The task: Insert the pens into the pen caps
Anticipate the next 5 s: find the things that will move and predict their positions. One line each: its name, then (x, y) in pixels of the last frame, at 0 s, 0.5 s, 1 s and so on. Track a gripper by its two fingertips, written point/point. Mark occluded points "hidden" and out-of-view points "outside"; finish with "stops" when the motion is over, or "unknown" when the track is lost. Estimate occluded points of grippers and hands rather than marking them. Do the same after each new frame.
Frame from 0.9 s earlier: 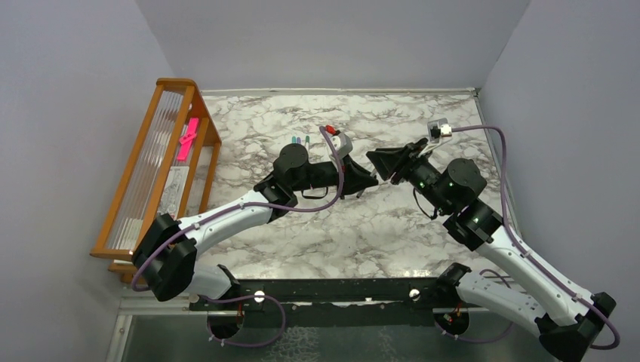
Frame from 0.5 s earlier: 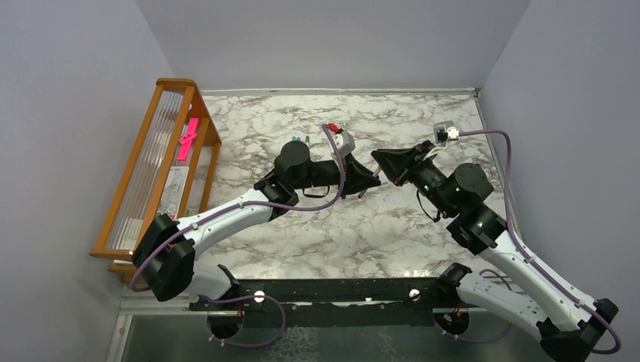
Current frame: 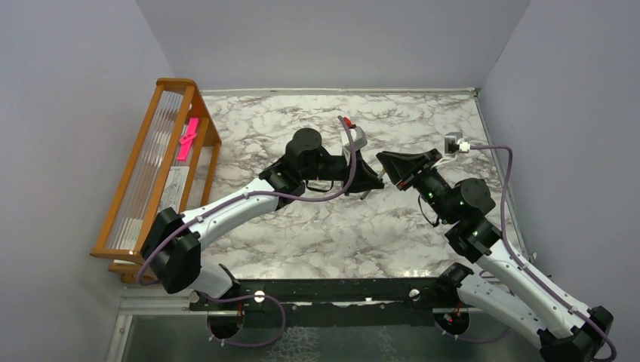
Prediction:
grey capped pen: (373, 184) (375, 185) (360, 155) (332, 152) (319, 153) (315, 153) (313, 153) stops
robot's left gripper: (385, 181)/(385, 182) (386, 183)/(386, 184) (368, 167)/(369, 167) (327, 155)/(328, 155) (319, 150)/(320, 150) (309, 149)/(322, 149) (299, 137)/(325, 137) (288, 146)/(314, 144) (290, 153)/(316, 152) (293, 151)/(315, 150) (295, 151)/(313, 150)
robot's right gripper: (376, 156)/(378, 155) (380, 157)/(383, 156) (391, 173)/(398, 171) (392, 192)/(398, 192) (387, 200)/(393, 201) (385, 202)/(391, 202) (383, 203)/(388, 203) stops

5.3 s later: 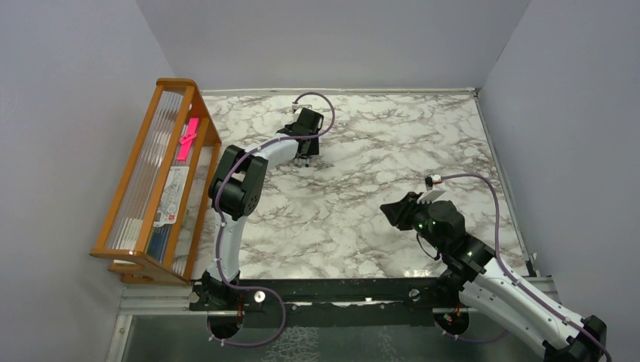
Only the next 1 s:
robot's left gripper: (297, 151)/(312, 151) (294, 151)/(316, 150) (286, 132)/(314, 129)
robot's right gripper: (382, 205)/(386, 205) (381, 206)/(385, 206) (370, 199)/(387, 197)

